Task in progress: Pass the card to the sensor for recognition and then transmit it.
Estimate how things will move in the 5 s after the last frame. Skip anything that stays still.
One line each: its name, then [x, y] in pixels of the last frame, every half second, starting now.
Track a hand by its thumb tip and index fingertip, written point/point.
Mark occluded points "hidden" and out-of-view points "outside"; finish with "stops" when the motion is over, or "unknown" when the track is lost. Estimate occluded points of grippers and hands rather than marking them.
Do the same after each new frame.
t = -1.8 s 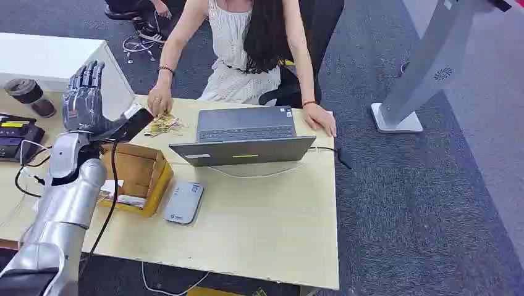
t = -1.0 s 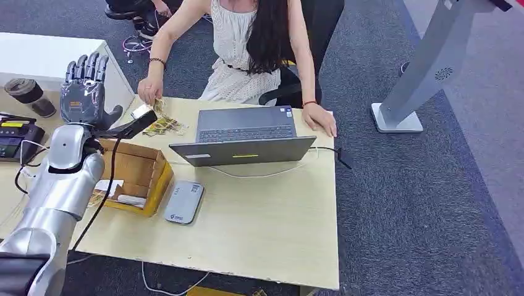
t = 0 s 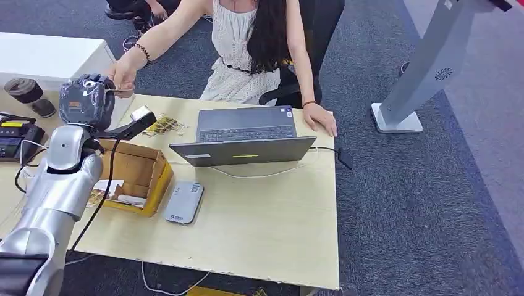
yellow patterned card: [117, 90] [120, 97] hidden hidden [187, 182] hidden hidden hidden [178, 191] stops
gray laptop: [244, 137] [244, 137] [244, 137] [244, 138] [245, 138] [245, 138] [245, 138] [245, 138] [245, 138] [260, 132] [270, 123]
robot hand: [112, 94]/[109, 81] [119, 100]/[115, 87] [162, 141]/[163, 128] [168, 163]/[170, 150] [174, 186]/[178, 172] [174, 189]/[177, 176] [173, 185]/[175, 173] [176, 188]/[177, 177] [179, 192]/[180, 182] [178, 192]/[179, 181] [179, 190]/[181, 177]
human hand on the left: [117, 87]/[120, 95] [173, 119]/[161, 123] [170, 120]/[161, 125] [170, 121]/[160, 126] [170, 122]/[159, 128] [170, 121]/[158, 129] [176, 119]/[164, 129] [191, 115]/[180, 127] [206, 111]/[195, 126] [225, 103]/[217, 116] [234, 93]/[227, 109]
human hand on the right: [316, 129]/[332, 135] [316, 128]/[331, 135] [316, 128]/[332, 135] [316, 129]/[332, 135] [317, 129]/[332, 135] [317, 129]/[332, 135] [313, 127]/[327, 133] [305, 120]/[315, 129] [296, 113]/[304, 124] [304, 110]/[310, 117] [311, 106]/[319, 110]

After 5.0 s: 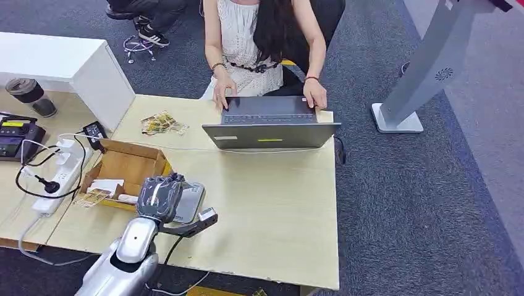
yellow patterned card: [179, 188] [155, 127] [134, 89] [143, 94] [158, 104] [163, 105] hidden hidden hidden hidden hidden
gray laptop: [270, 123] [257, 117] [254, 116] [254, 115] [253, 115] [252, 115] stops
robot hand: [179, 190]/[181, 177] [155, 130]/[157, 118] [134, 93]/[133, 80] [137, 93]/[136, 58] [163, 147]/[156, 102] [167, 196]/[153, 154] [155, 215]/[143, 171] [142, 226]/[137, 180] [131, 225]/[125, 179] [122, 217]/[110, 171] [119, 217]/[106, 171]
human hand on the left: [234, 93]/[227, 109] [222, 89]/[215, 101] [159, 77]/[158, 87] [141, 87]/[138, 91] [148, 99]/[143, 102] [151, 101]/[147, 105] [171, 98]/[167, 104] [199, 92]/[195, 100] [224, 88]/[219, 96] [247, 85]/[242, 90] [243, 86]/[240, 91]
human hand on the right: [311, 106]/[319, 110] [302, 101]/[308, 106] [307, 94]/[313, 98] [312, 89]/[318, 96] [315, 100]/[322, 106] [318, 107]/[326, 113] [311, 101]/[318, 108] [298, 92]/[303, 101] [279, 85]/[283, 94] [255, 80]/[259, 87] [247, 74]/[247, 81]

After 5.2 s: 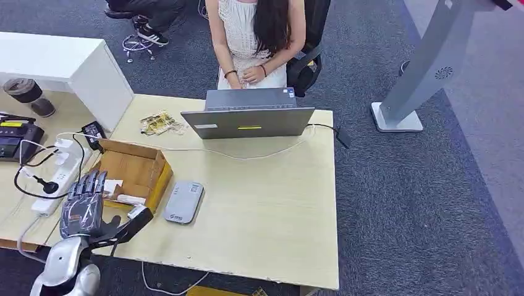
robot hand: [118, 218]/[105, 172] [128, 214]/[118, 169] [134, 212]/[125, 166] [134, 209]/[125, 164] [134, 203]/[128, 177] [135, 200]/[132, 184] [136, 196]/[132, 181] [141, 174]/[135, 160] [152, 148]/[147, 133] [148, 105]/[144, 90] [146, 95]/[141, 78]
human hand on the left: [242, 86]/[238, 91] [235, 86]/[231, 91] [232, 85]/[228, 90] [233, 81]/[230, 87] [225, 79]/[222, 85] [234, 77]/[232, 83] [244, 82]/[241, 88] [225, 81]/[223, 87] [192, 87]/[177, 93] [142, 86]/[147, 103] [147, 87]/[147, 102]
human hand on the right: [245, 72]/[243, 78] [255, 79]/[256, 84] [260, 76]/[262, 80] [258, 58]/[258, 63] [259, 56]/[262, 63] [252, 71]/[252, 80] [250, 79]/[248, 87] [250, 80]/[249, 87] stops

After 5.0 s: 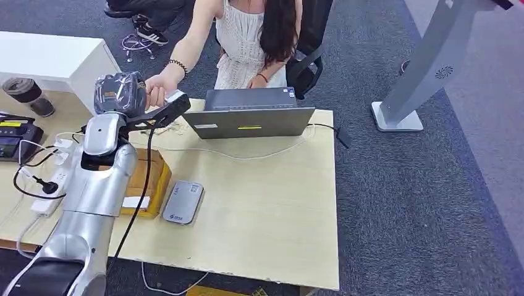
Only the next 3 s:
robot hand: [146, 95]/[141, 78] [149, 105]/[138, 66] [156, 122]/[144, 71] [141, 165]/[122, 113] [96, 209]/[61, 167] [59, 251]/[17, 238] [72, 286]/[37, 295]
human hand on the left: [147, 87]/[147, 102] [146, 90]/[144, 97] [164, 74]/[165, 81] [211, 78]/[210, 84] [238, 85]/[234, 91] stops
human hand on the right: [249, 83]/[249, 89] [249, 83]/[249, 89] [248, 82]/[248, 89] [248, 81]/[248, 88] [247, 82]/[248, 88] [249, 80]/[253, 89] [251, 78]/[261, 90]

